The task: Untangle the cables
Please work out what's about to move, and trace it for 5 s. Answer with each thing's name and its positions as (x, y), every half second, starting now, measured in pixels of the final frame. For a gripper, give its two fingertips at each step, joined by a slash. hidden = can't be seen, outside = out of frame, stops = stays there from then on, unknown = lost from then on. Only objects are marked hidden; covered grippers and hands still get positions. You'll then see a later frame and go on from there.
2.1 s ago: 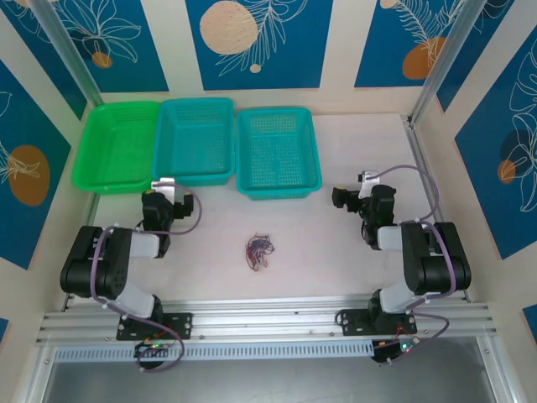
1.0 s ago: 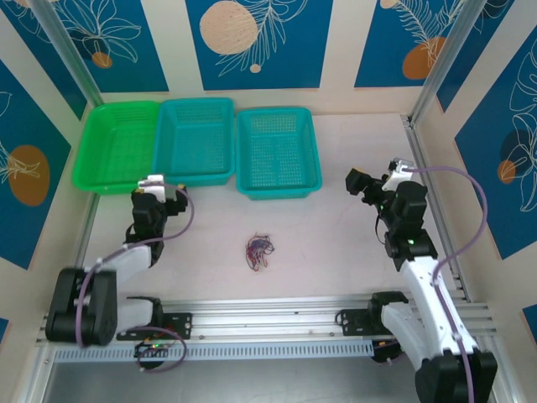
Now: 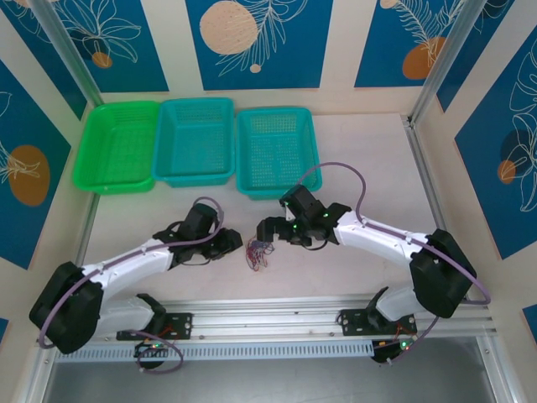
black cable: (259, 249) (259, 249) (262, 249) (270, 251) (278, 254) (279, 248) (273, 237) (271, 231) (266, 233) (251, 243) (247, 242)
black cable: (260, 249) (260, 249) (267, 249) (284, 250) (300, 250) (299, 240) (287, 227) (290, 226) (291, 236) (268, 255) (271, 252)
red cable: (258, 253) (258, 253) (266, 252) (285, 251) (305, 251) (304, 238) (291, 224) (292, 225) (290, 235) (267, 255) (278, 257)
white cable: (259, 251) (259, 251) (267, 250) (287, 249) (306, 247) (305, 234) (293, 221) (297, 221) (298, 235) (272, 258) (280, 258)
robot's left gripper: (235, 247)/(242, 243) (243, 248)/(249, 245) (247, 249)/(247, 249) (226, 237)/(226, 237) (207, 243)/(207, 243) (213, 234)/(221, 234) (250, 238)/(260, 251) (251, 232)/(251, 232) (225, 229)/(225, 229) (226, 238)/(226, 238) (217, 237)/(217, 237)
robot's right gripper: (261, 236)/(288, 238) (257, 243)/(283, 245) (252, 246)/(275, 249) (285, 240)/(285, 240) (332, 243)/(332, 244) (314, 229)/(314, 229) (298, 217)/(298, 217) (315, 214)/(315, 214) (338, 250)/(341, 254) (278, 229)/(294, 231) (260, 241)/(264, 240)

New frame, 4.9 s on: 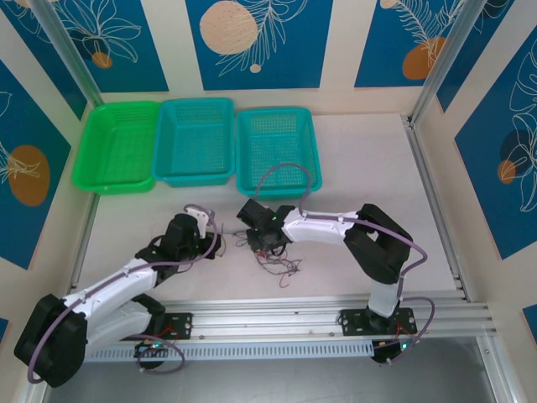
black cable: (248, 243) (240, 235) (239, 233) (239, 233) (237, 235) (237, 235) (238, 237) (251, 235) (244, 237) (236, 239) (232, 239)
black cable: (268, 254) (291, 240) (286, 241) (285, 242) (284, 242) (284, 242) (284, 242) (285, 238) (283, 240) stops
red cable: (270, 258) (326, 253) (330, 257) stops
white cable: (273, 259) (325, 254) stops
robot's left gripper: (219, 237)/(219, 237) (198, 232)/(198, 232) (202, 234)/(202, 234) (208, 232)/(208, 232) (208, 232)/(208, 232) (209, 233)/(209, 233) (202, 235)/(202, 235) (210, 229)/(210, 229) (196, 233)/(196, 233) (200, 232)/(200, 232) (200, 233)/(200, 233)
robot's right gripper: (257, 242)/(263, 241) (321, 228)/(323, 229) (303, 227)/(320, 231) (236, 234)/(252, 228) (228, 236)/(242, 236) (222, 229)/(239, 230) (245, 234)/(245, 234) (311, 215)/(311, 215) (335, 215)/(337, 216) (225, 236)/(236, 230) (220, 239)/(225, 237)

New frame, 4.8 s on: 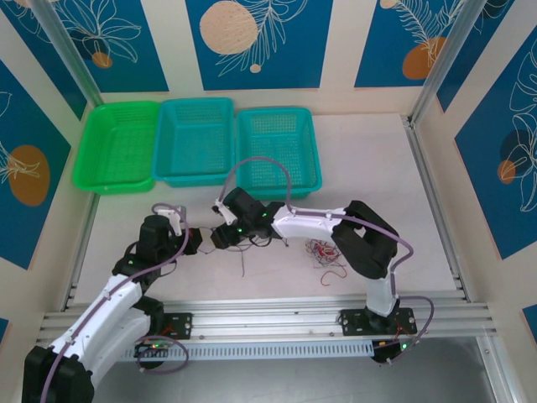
black cable: (235, 239) (229, 238) (227, 234) (225, 233) (224, 233) (223, 233) (225, 231) (233, 224) (242, 220) (252, 217) (233, 230)
robot's left gripper: (200, 233)/(200, 233) (194, 235)/(194, 235) (186, 233)/(186, 233) (199, 227)/(199, 227) (198, 229)/(198, 229) (199, 229)/(199, 229) (195, 231)/(195, 231) (188, 232)/(188, 232) (205, 222)/(205, 222) (210, 220)/(210, 220) (211, 212)/(211, 212)
robot's right gripper: (216, 240)/(225, 234) (228, 234)/(228, 233) (292, 229)/(292, 229) (261, 231)/(266, 229) (266, 231)/(272, 229) (232, 235)/(242, 230) (245, 234)/(246, 233) (307, 216)/(308, 216) (354, 208)/(354, 209) (321, 218)/(328, 221) (248, 237)/(261, 232)

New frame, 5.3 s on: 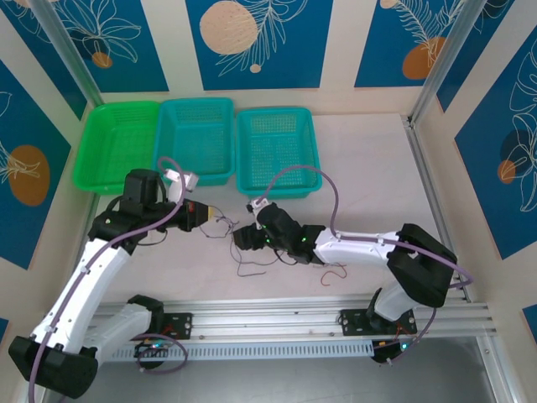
black cable: (231, 235) (228, 237) (238, 225) (274, 208) (306, 204) (282, 227) (277, 228) (315, 215) (360, 209) (364, 184) (297, 116)
black cable: (281, 250) (279, 249) (284, 239) (294, 232) (305, 229) (303, 230) (300, 230) (275, 229) (247, 220) (234, 215) (235, 220)
red cable: (327, 258) (327, 258) (327, 258) (327, 258) (327, 258) (327, 258) (327, 258) (326, 257) (310, 252) (291, 246) (292, 246)
white cable: (325, 254) (325, 254) (325, 254) (325, 254) (325, 254) (325, 254) (325, 254) (323, 254) (307, 249) (289, 242) (289, 242)
robot's left gripper: (212, 211)/(212, 211) (214, 216)/(214, 216) (209, 210)/(209, 210) (200, 197)/(200, 197) (217, 208)/(219, 209) (259, 219)/(271, 229) (273, 222)/(273, 222) (229, 193)/(229, 193) (171, 184)/(171, 184) (180, 176)/(180, 176) (188, 211)/(188, 211)
robot's right gripper: (236, 233)/(253, 225) (218, 230)/(230, 214) (239, 192)/(240, 192) (280, 193)/(280, 193) (312, 209)/(312, 209) (288, 202)/(288, 202) (289, 204)/(290, 205) (325, 202)/(326, 202) (392, 210)/(393, 210) (377, 178)/(377, 179) (309, 82)/(310, 82)

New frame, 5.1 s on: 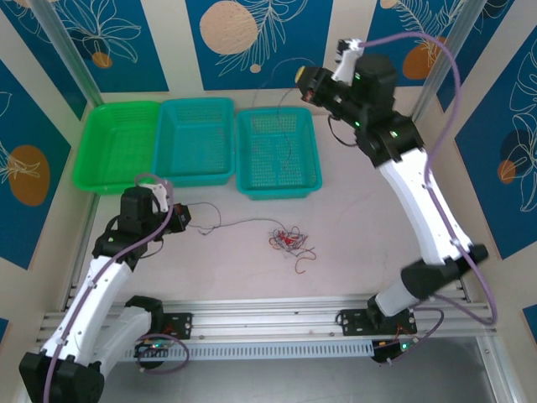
black cable: (284, 102) (275, 136) (274, 155) stops
black cable: (235, 221) (235, 221) (234, 217) (231, 217) (227, 216) (251, 222) (263, 220) (258, 221) (255, 220) (252, 220) (248, 222)
red cable: (292, 246) (292, 246) (292, 246) (294, 246) (312, 244) (358, 233) (342, 203) (323, 184) (311, 180) (329, 184) (362, 189)
white cable: (289, 242) (289, 242) (289, 242) (291, 242) (309, 243) (358, 235) (343, 210) (322, 192) (310, 187) (333, 191) (374, 196)
robot's left gripper: (188, 211)/(188, 211) (188, 210)/(188, 210) (188, 204)/(188, 204) (191, 204)/(191, 204) (158, 199)/(158, 199) (135, 197)/(135, 197) (182, 211)/(196, 210) (258, 212)/(266, 243) (293, 185)/(305, 217) (306, 188)/(306, 188) (269, 193)/(269, 193)
robot's right gripper: (300, 73)/(301, 73) (280, 114)/(287, 116) (283, 149)/(309, 154) (272, 233)/(302, 236) (303, 227)/(310, 230) (361, 227)/(363, 229) (344, 201)/(346, 202) (323, 172)/(324, 173) (305, 175)/(306, 176) (307, 172)/(308, 173) (381, 182)/(381, 184)

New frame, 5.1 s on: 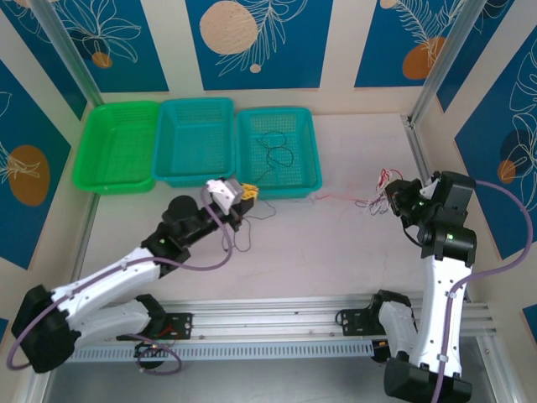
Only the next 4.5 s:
black cable: (248, 222) (235, 216) (241, 167) (252, 135) (257, 148) (260, 165) stops
red cable: (369, 190) (367, 208) (354, 228) (346, 237) stops
white cable: (383, 196) (369, 217) (355, 234) (348, 241) stops
robot's left gripper: (256, 189)/(256, 189) (224, 169)/(224, 169) (229, 72)/(229, 72) outside (248, 17)/(248, 17) (250, 93)/(268, 98) (252, 96)/(271, 105) (239, 194)/(254, 205) (242, 208)/(258, 215) (254, 203)/(254, 203)
robot's right gripper: (387, 186)/(388, 188) (384, 201)/(385, 203) (350, 231)/(351, 233) (347, 231)/(348, 233) stops

